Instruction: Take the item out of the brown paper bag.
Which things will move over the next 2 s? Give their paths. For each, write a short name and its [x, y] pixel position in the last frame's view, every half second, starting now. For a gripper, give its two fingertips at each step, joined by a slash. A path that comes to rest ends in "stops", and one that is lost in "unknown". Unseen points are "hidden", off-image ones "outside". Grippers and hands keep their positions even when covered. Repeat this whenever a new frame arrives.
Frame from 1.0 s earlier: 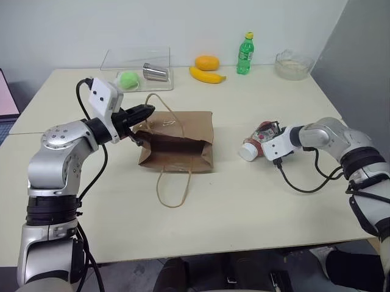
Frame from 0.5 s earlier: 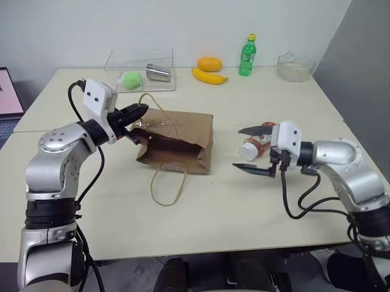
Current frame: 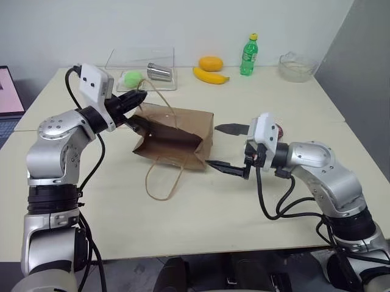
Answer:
brown paper bag: [174, 136] [173, 139] [170, 142] stops
left gripper: [146, 91]/[147, 94] [142, 95]/[147, 99] [132, 87]/[157, 102] [136, 151]/[158, 170] [108, 183]/[136, 190]
right gripper: [214, 128]/[205, 161] [210, 130]/[200, 164] [204, 145]/[196, 178] [208, 146]/[200, 178] [214, 144]/[206, 175]

